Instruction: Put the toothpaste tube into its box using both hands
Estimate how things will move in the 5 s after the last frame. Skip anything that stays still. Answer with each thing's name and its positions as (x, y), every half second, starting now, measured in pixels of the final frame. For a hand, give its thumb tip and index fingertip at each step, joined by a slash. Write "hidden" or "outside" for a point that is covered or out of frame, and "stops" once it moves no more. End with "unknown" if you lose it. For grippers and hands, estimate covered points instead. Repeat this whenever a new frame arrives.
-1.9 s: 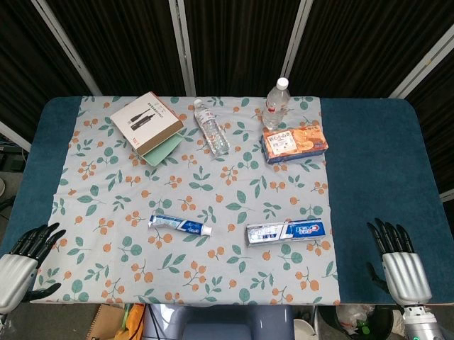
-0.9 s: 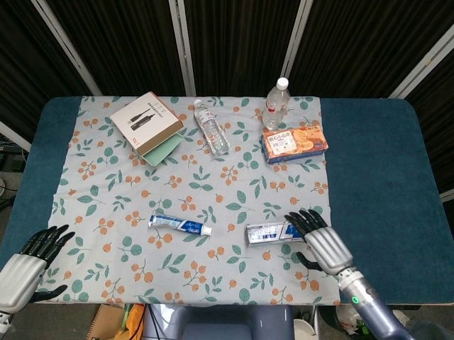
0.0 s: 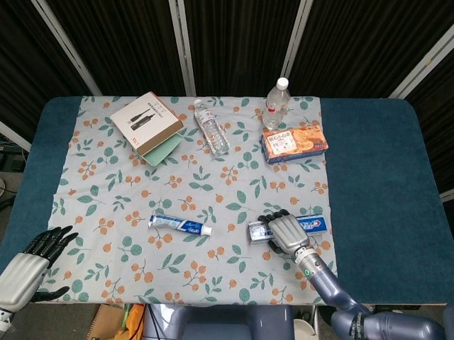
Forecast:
blue and white toothpaste tube: (180, 225) (180, 225) (180, 225) (180, 225) (180, 225) (180, 226) (177, 225) (168, 195) (176, 193) (182, 188) (196, 186)
blue and silver toothpaste box: (287, 229) (289, 237) (292, 229) (306, 222) (318, 219) (323, 219) (326, 219) (316, 225) (294, 225) (287, 216) (284, 210)
left robot hand: (69, 288)/(77, 234) (76, 288)/(87, 234) (120, 254)/(138, 216) (159, 234)/(177, 204) (168, 232)/(186, 207) (169, 233)/(185, 213) (165, 231)/(181, 213) (157, 199)/(172, 180) (165, 196)/(179, 176) (171, 191)/(187, 172) (184, 189)/(200, 170)
right robot hand: (270, 242)/(259, 219) (267, 243)/(261, 222) (269, 235)/(264, 213) (282, 227)/(278, 204) (293, 222)/(290, 200) (297, 222)/(295, 199) (300, 221)/(298, 198) (289, 227)/(287, 204) (268, 229)/(265, 205) (260, 218)/(259, 195) (257, 211)/(257, 187)

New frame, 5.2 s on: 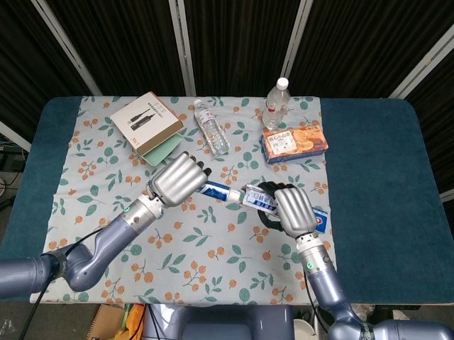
blue and white toothpaste tube: (206, 187) (218, 184) (233, 187) (241, 183) (245, 176) (252, 169) (262, 161) hidden hidden hidden hidden
blue and silver toothpaste box: (285, 209) (287, 211) (289, 212) (288, 211) (287, 211) (283, 212) (279, 213) (284, 209) (308, 196) (341, 193) (337, 228)
left robot hand: (194, 190)/(210, 171) (206, 186)/(221, 166) (223, 189)/(239, 171) (229, 168)/(253, 173) (238, 143)/(264, 157) (258, 131)/(282, 132) (280, 125)/(308, 128) (276, 123)/(305, 126) (215, 136)/(241, 131) (131, 198)/(152, 178) (98, 262)/(115, 229)
right robot hand: (259, 210)/(259, 186) (260, 212)/(261, 186) (262, 212)/(263, 186) (266, 208)/(271, 183) (270, 205)/(279, 179) (269, 206)/(281, 179) (268, 208)/(283, 180) (276, 202)/(293, 175) (302, 190)/(323, 166) (336, 188)/(362, 167) (321, 221)/(333, 199)

